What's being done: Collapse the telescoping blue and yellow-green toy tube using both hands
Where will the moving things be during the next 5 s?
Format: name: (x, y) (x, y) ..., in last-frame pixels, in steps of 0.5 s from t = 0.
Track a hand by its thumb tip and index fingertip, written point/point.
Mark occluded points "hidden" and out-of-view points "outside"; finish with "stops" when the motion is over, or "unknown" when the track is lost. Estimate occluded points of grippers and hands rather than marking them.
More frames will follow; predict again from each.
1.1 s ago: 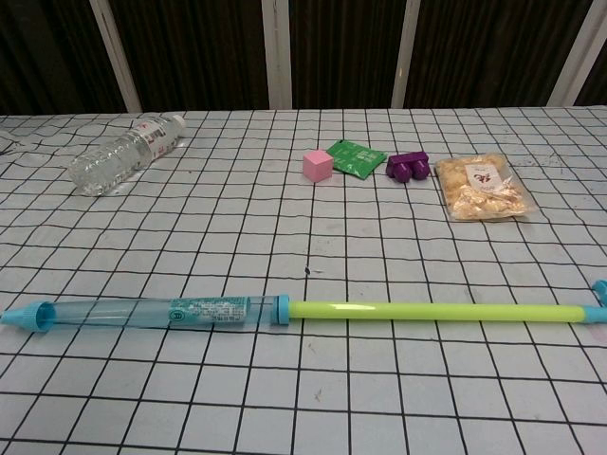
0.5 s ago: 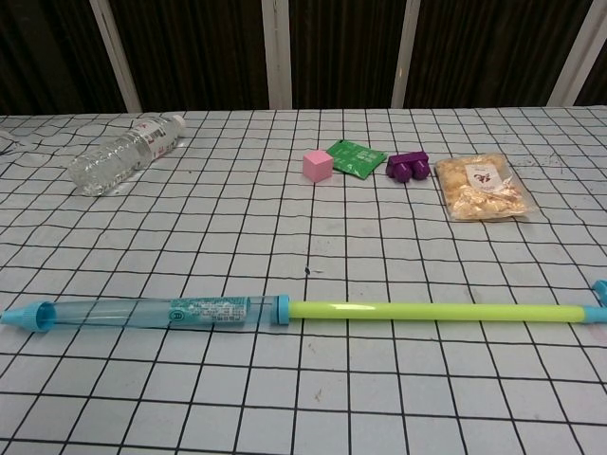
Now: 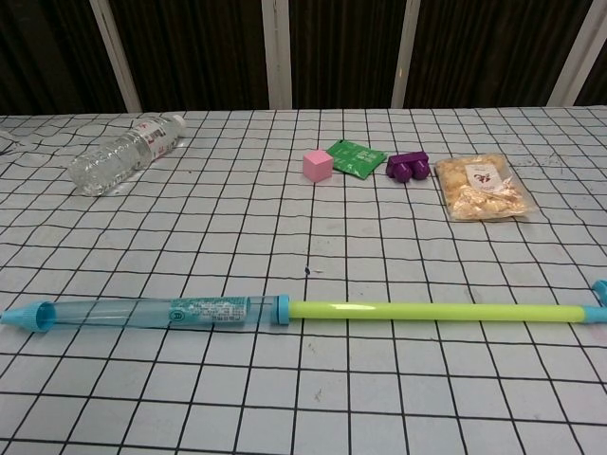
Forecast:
left robot hand: outside outside outside outside outside outside outside outside (29, 316)/(31, 271) (62, 323)/(56, 287) (73, 322)/(60, 296)
right robot hand: outside (574, 295)/(548, 259) (572, 305)/(549, 269) (570, 322)/(551, 285) (580, 327)/(567, 295) (582, 327)/(578, 303) (584, 325)/(579, 301) stops

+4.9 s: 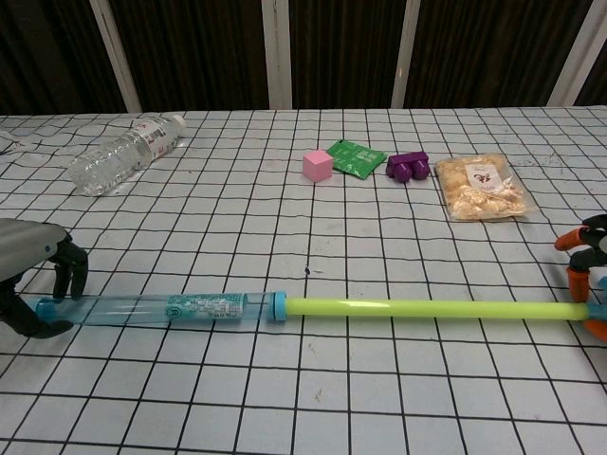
blue and yellow-green telescoping toy tube: (307, 307) (312, 293) (316, 279) (327, 275) (323, 268) (303, 262) (292, 258) (299, 253) (303, 254) (304, 260) (289, 273)
left robot hand: (71, 324)/(59, 298) (76, 302)/(61, 276) (81, 279)/(68, 251) (103, 278)/(90, 249) (115, 270)/(102, 242) (114, 264)/(100, 238) (117, 264)/(102, 237) (139, 264)/(125, 236) (155, 262)/(139, 235) (160, 265)/(149, 232) (148, 270)/(159, 206)
right robot hand: (583, 323)/(580, 300) (587, 320)/(582, 296) (578, 312)/(572, 287) (564, 299)/(558, 276) (525, 293)/(520, 270) (480, 287)/(477, 264) (454, 279)/(452, 257) (435, 271)/(433, 247) (427, 272)/(426, 248) (428, 274)/(422, 245) (437, 265)/(412, 209)

